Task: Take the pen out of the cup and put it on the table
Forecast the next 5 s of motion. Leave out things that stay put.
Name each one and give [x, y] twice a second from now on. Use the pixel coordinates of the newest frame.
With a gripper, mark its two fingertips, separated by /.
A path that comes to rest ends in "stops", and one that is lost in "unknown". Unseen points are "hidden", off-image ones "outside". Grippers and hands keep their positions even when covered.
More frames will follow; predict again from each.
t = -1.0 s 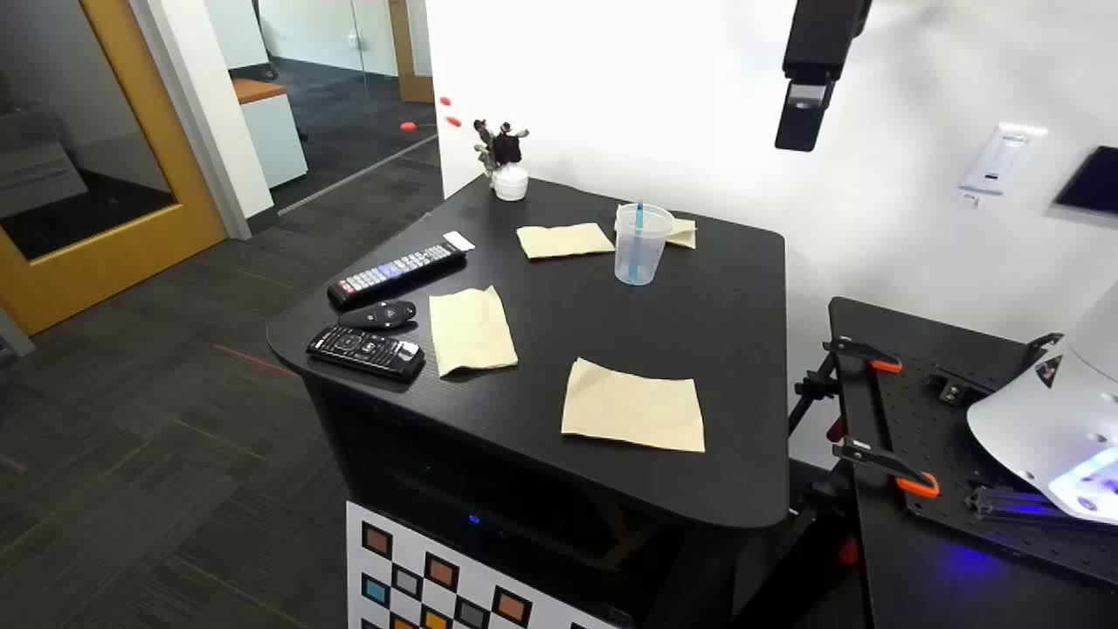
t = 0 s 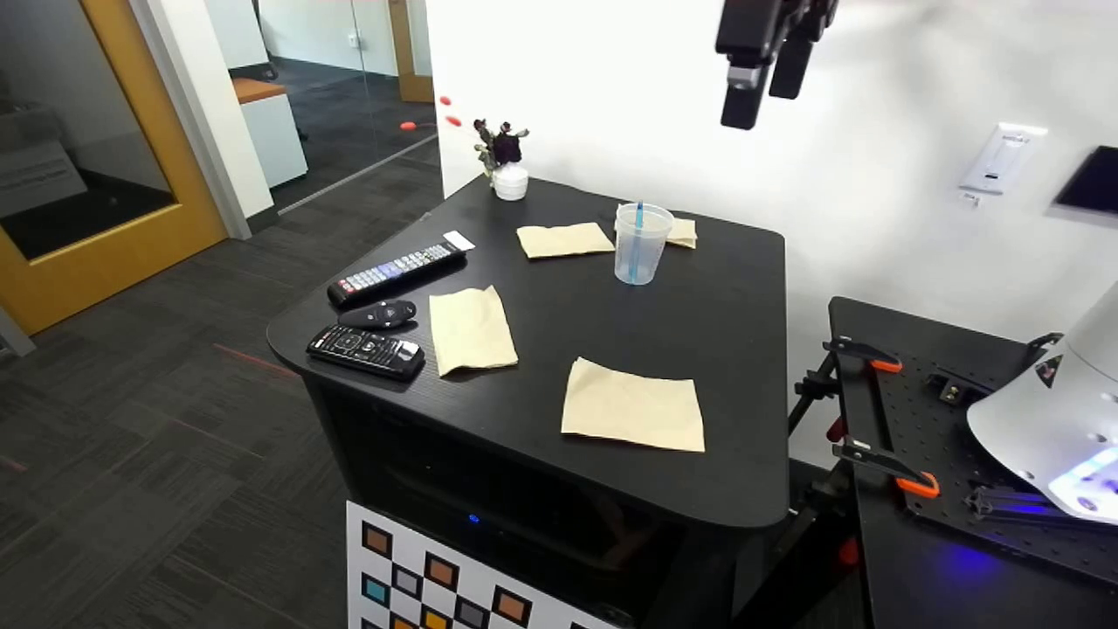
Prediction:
gripper: [775, 97]/[735, 123] [712, 107]/[642, 111] [676, 114]/[606, 115] [684, 137]/[617, 141] [686, 143]/[619, 149] [688, 148]/[624, 155] [686, 164]/[627, 173] [666, 183]/[631, 188] [660, 198]/[637, 201] [658, 207]/[640, 209] [654, 209]/[634, 212]

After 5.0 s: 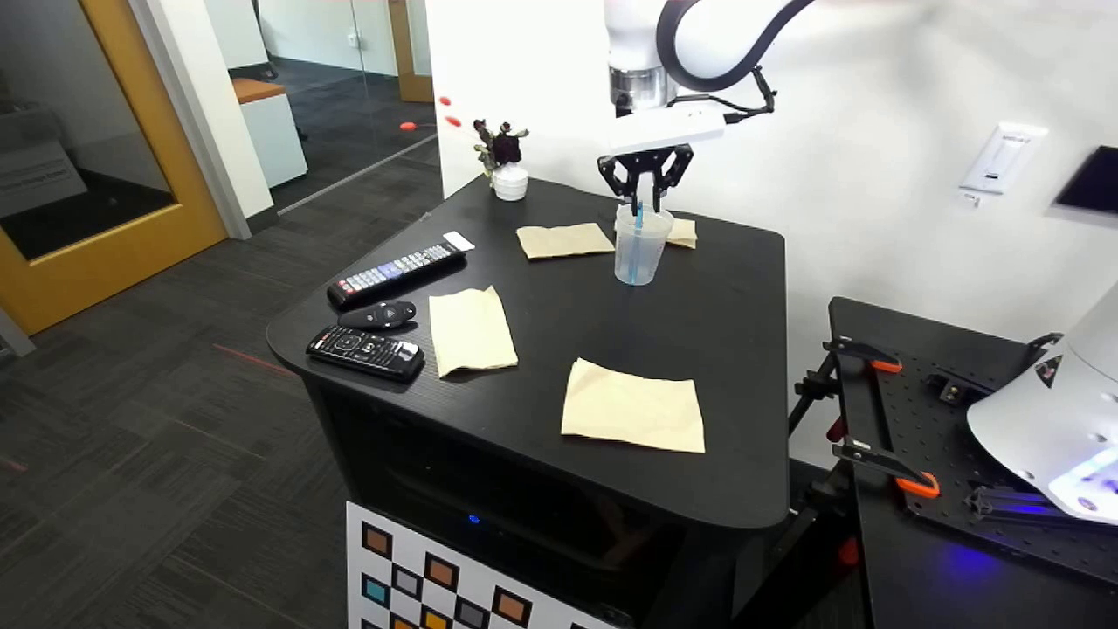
blue pen: [636, 241] [636, 241] [631, 240] [633, 226] [641, 203] [643, 182] [635, 181] [628, 231] [656, 305] [671, 346] [660, 353]
gripper: [654, 209]/[634, 212] [644, 216]/[624, 220] [640, 221]/[621, 224] [628, 220]/[622, 221] [634, 196]/[627, 197] [654, 152]/[646, 153] [633, 143]/[626, 142] [619, 192]/[612, 192] [637, 272]/[631, 274] [649, 320]/[645, 325] [644, 296]/[625, 321]

